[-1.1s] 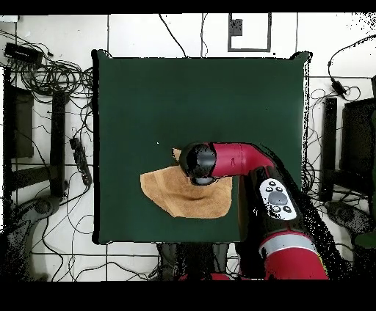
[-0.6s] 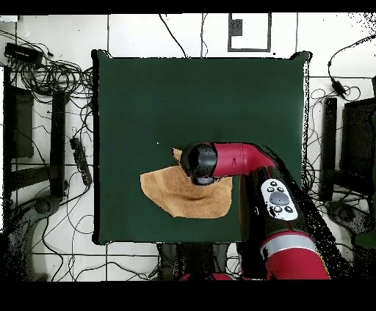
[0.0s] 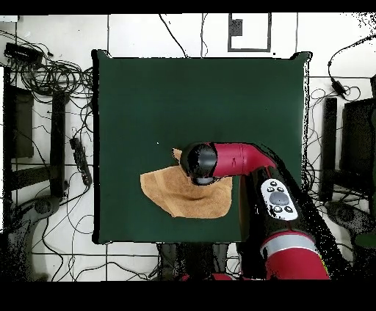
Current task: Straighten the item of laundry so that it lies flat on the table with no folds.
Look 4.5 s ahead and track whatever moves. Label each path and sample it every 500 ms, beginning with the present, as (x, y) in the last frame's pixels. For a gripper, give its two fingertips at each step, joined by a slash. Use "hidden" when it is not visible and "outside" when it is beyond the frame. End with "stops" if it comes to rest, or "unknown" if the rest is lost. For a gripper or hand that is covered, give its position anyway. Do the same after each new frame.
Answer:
gripper: (196, 168)/(207, 166) (193, 167)/(205, 165) (188, 167)/(200, 165) (180, 170)/(191, 167) (175, 173)/(186, 172) (167, 176)/(178, 175) (159, 179)/(170, 176) (159, 177)/(170, 175) (160, 178)/(171, 176) (157, 180)/(168, 179)

